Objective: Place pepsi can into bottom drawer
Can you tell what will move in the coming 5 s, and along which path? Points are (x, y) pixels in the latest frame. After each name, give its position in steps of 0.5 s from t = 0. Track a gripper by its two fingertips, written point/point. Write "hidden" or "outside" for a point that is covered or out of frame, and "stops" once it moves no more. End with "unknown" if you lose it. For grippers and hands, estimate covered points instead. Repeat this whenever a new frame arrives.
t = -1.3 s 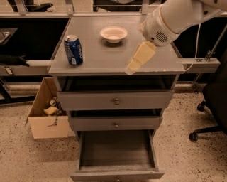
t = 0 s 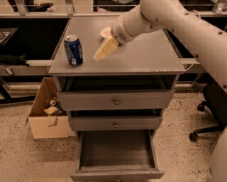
blue pepsi can: (73, 50) (73, 50) (73, 50) (73, 50) (70, 48) (70, 45) (82, 46) (88, 53) (91, 62) (94, 80) (101, 112)
robot gripper with yellow fingers: (96, 59)/(96, 56) (87, 57)/(89, 52) (78, 56)/(82, 49) (70, 53)/(75, 44) (65, 50)/(71, 38) (63, 46)/(68, 33) (75, 47)/(79, 33) (82, 54)/(85, 39) (85, 65)/(86, 49) (89, 85)/(86, 68) (97, 119)/(90, 103)

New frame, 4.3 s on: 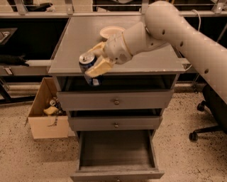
blue pepsi can: (91, 69) (98, 102) (106, 117) (113, 124) (120, 130) (121, 134) (123, 138) (125, 148) (126, 154) stops
robot gripper with yellow fingers: (86, 74)/(84, 57) (94, 108)/(89, 92) (102, 124)/(95, 108) (109, 131)/(103, 115) (116, 139)/(110, 123) (117, 142)/(113, 126) (118, 145)/(116, 130) (120, 155)/(119, 140) (121, 159)/(122, 145) (120, 160)/(122, 146) (120, 161)/(123, 148)

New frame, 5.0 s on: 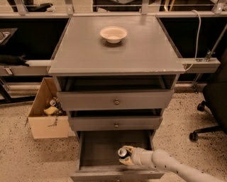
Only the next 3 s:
blue pepsi can: (126, 155) (123, 153) (122, 151) stops
robot gripper with yellow fingers: (120, 161)/(123, 148) (118, 157)/(121, 145) (117, 155)/(119, 143) (118, 154)/(121, 143) (118, 153)/(121, 142) (119, 155)/(124, 141) (123, 161)/(131, 136)

